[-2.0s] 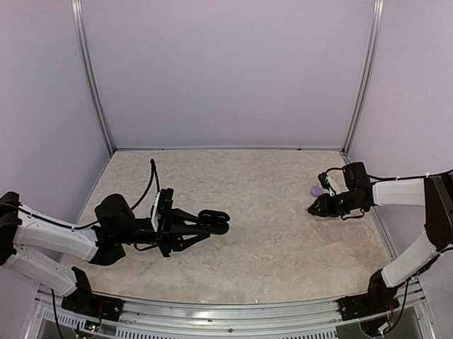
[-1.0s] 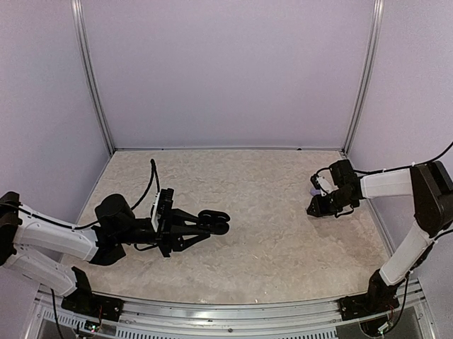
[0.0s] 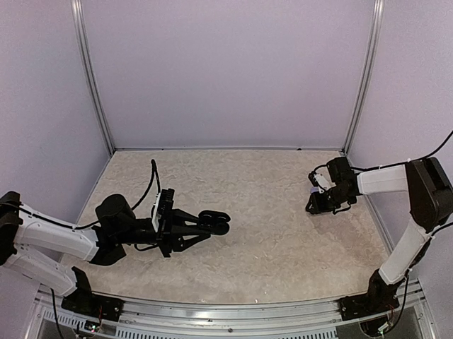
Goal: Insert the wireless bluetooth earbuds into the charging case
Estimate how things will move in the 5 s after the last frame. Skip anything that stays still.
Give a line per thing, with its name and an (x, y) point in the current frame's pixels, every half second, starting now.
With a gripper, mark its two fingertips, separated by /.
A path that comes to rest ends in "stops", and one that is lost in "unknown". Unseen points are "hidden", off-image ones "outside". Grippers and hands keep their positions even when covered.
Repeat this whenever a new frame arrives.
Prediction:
black charging case: (214, 222) (214, 222) (214, 222) (214, 222) (214, 222) (214, 222) (214, 222) (214, 223) (215, 227) (218, 234) (220, 236)
black earbud: hidden hidden hidden hidden hidden (317, 213) (317, 211) (303, 186) (271, 182) hidden hidden
robot's left gripper: (210, 225)/(209, 233) (210, 225)/(209, 233) (209, 224)/(209, 232) (209, 224)/(209, 232) (209, 224)/(209, 232) (209, 224)/(209, 232) (209, 224)/(209, 232) (209, 225)/(209, 233) (209, 228)/(209, 237) (213, 234)/(212, 242) (215, 237)/(214, 246)
robot's right gripper: (307, 209)/(312, 208) (309, 209)/(315, 208) (313, 210)/(318, 209) (314, 212)/(319, 211) (314, 213)/(321, 212) (315, 209)/(320, 208) (317, 209)/(318, 208) (306, 183)/(307, 183) (280, 164)/(280, 163) (223, 221)/(223, 220) (214, 229)/(214, 228)

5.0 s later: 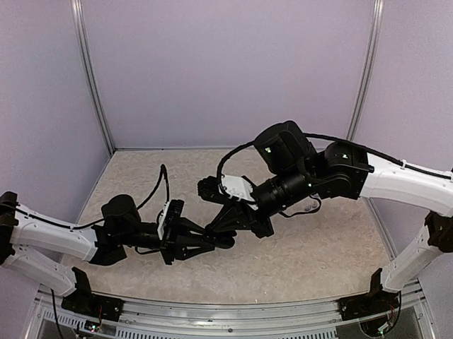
black charging case: (220, 237) (221, 235) (221, 237) (219, 234) (219, 231) (217, 227) (217, 225) (218, 225) (218, 227) (217, 222) (207, 201)
robot's left gripper: (215, 237)/(214, 246) (216, 236)/(215, 245) (216, 238)/(215, 247) (215, 235)/(214, 243) (214, 234)/(214, 242) (213, 228)/(213, 236) (213, 227)/(213, 236) (213, 227)/(213, 236) (213, 225)/(213, 233) (214, 224)/(214, 232) (200, 192)/(202, 195)
robot's right gripper: (214, 228)/(214, 227) (213, 232)/(213, 232) (213, 236)/(212, 235) (211, 233)/(211, 233) (211, 234)/(211, 229) (211, 235)/(211, 222) (211, 220)/(212, 208) (228, 199)/(230, 190) (224, 217)/(225, 208) (227, 218)/(228, 208) (241, 213)/(248, 185)

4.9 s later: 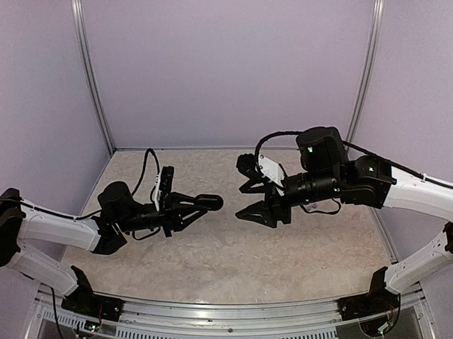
black charging case: (209, 202) (201, 195) (194, 188) stops
purple charging case: hidden hidden hidden hidden hidden hidden hidden hidden hidden (290, 183) (261, 195)
robot's left gripper: (204, 202)/(206, 208) (185, 175)/(188, 174) (190, 191)/(194, 188) (185, 194)/(197, 187) (172, 183)/(192, 177) (160, 167)/(182, 162) (149, 165)/(171, 160) (147, 162)/(169, 158) (149, 163)/(172, 160) (179, 168)/(199, 180) (217, 210)/(225, 244)
robot's right gripper: (238, 214)/(242, 190) (258, 194)/(276, 170) (269, 192)/(288, 175) (279, 184)/(298, 173) (297, 183)/(319, 178) (307, 195)/(330, 193) (305, 195)/(325, 193) (312, 192)/(327, 191) (308, 191)/(319, 191) (284, 171)/(291, 168) (259, 201)/(258, 196)

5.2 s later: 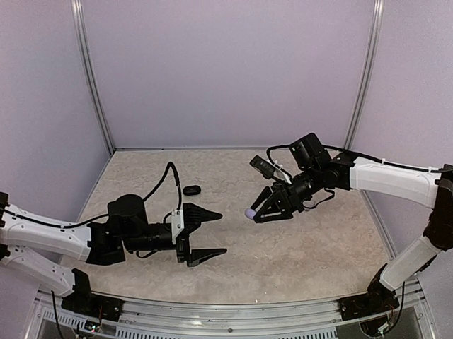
purple charging case: (251, 213) (243, 233) (241, 245) (241, 252) (241, 255) (239, 258) (239, 261) (239, 261) (239, 260) (239, 244) (237, 237)
robot's left gripper: (221, 217)/(226, 250) (234, 231)/(236, 259) (238, 240)/(239, 260) (240, 250)/(240, 263) (244, 250)/(243, 265) (249, 250)/(248, 267) (247, 252)/(246, 268) (243, 252)/(242, 268) (243, 256)/(242, 266) (240, 245)/(240, 254) (235, 224)/(237, 233)
robot's right gripper: (256, 218)/(251, 214) (247, 242)/(239, 238) (246, 249)/(238, 246) (247, 258)/(239, 256) (247, 260)/(240, 258) (245, 261)/(236, 259) (245, 266)/(235, 263) (245, 266)/(235, 263) (245, 266)/(234, 262) (257, 222)/(249, 204) (247, 233)/(244, 217)

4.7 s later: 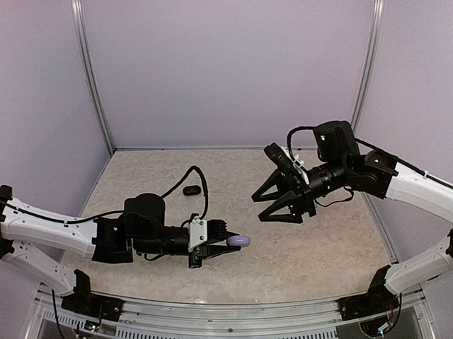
purple charging case: (239, 241) (237, 235) (235, 229) (234, 220) (235, 212) (234, 212) (233, 212) (234, 213) (234, 215) (226, 209) (216, 201)
robot's left gripper: (238, 238)/(239, 247) (235, 224)/(237, 233) (235, 223)/(236, 232) (234, 221)/(236, 234) (233, 217)/(236, 233) (232, 211)/(235, 226) (232, 212)/(234, 222) (232, 215)/(234, 223) (233, 220)/(234, 228) (226, 215)/(228, 223) (215, 206)/(217, 213)
robot's right gripper: (259, 218)/(253, 200) (246, 231)/(243, 215) (241, 230)/(240, 220) (238, 230)/(237, 222) (239, 215)/(239, 207) (238, 217)/(238, 209) (237, 217)/(237, 209) (238, 219)/(238, 202) (244, 203)/(245, 187) (260, 184)/(267, 163) (280, 185)/(301, 178)

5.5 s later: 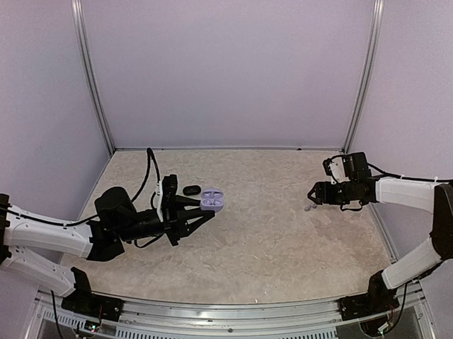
purple charging case: (212, 200) (211, 200) (211, 200) (210, 200) (210, 199) (210, 199) (211, 201) (213, 203) (213, 203) (214, 210) (214, 217)
purple earbud: (307, 208) (307, 208) (304, 211) (301, 213) hidden hidden hidden hidden hidden hidden (297, 219)
purple earbud: (314, 206) hidden hidden hidden hidden (274, 229) (274, 229) (274, 229) (273, 229) (268, 215) (265, 202)
robot's left gripper: (211, 205)/(213, 212) (210, 205)/(212, 211) (210, 205)/(212, 211) (209, 205)/(211, 212) (208, 204)/(210, 211) (209, 204)/(210, 211) (211, 207)/(213, 214) (212, 208)/(213, 215) (212, 209)/(214, 216) (212, 210)/(214, 217) (213, 226)/(213, 234)
robot's right gripper: (309, 195)/(324, 196) (310, 206)/(319, 206) (312, 203)/(319, 202) (295, 209)/(298, 208) (266, 226)/(269, 224) (276, 219)/(281, 217) (276, 227)/(281, 225) (273, 230)/(277, 228) (272, 230)/(275, 228) (270, 214)/(273, 211) (260, 192)/(262, 188)

